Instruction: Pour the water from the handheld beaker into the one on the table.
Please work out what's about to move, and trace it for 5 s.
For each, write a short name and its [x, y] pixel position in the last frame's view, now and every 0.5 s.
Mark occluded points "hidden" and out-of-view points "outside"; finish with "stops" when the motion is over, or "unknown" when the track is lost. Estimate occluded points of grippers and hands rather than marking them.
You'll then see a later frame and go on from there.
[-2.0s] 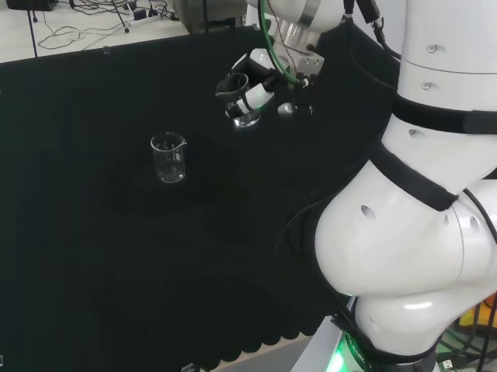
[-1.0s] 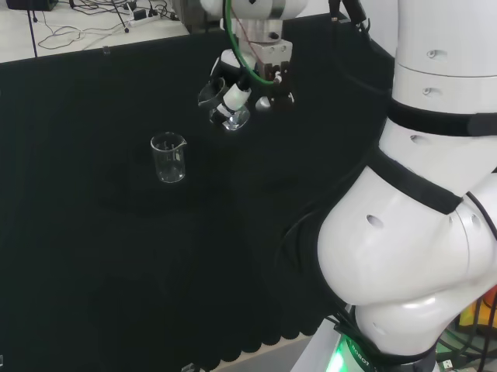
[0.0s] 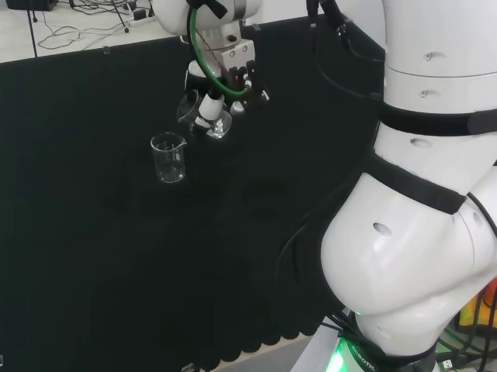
clear glass beaker: [203, 115] [200, 119] [198, 122] [197, 122] [195, 121] [193, 121] [191, 122] [190, 122] [190, 122] stops
robot's hand: [194, 120] [190, 125] [189, 128] [188, 129] [187, 128] [185, 129] [184, 129] [185, 129] [184, 128] stops

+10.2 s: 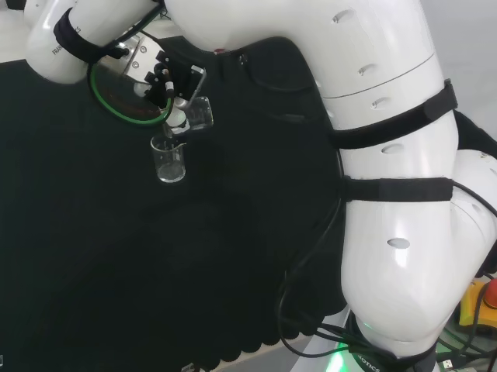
clear glass beaker: [187, 117] [187, 117] [186, 117] [186, 117] [186, 117] [186, 117] [185, 117] [184, 116] [184, 113] [186, 108] [193, 102]
robot's hand: [182, 123] [181, 123] [181, 123] [181, 123] [181, 123] [180, 123] [179, 123] [177, 122] [179, 121] [178, 114] [184, 109]

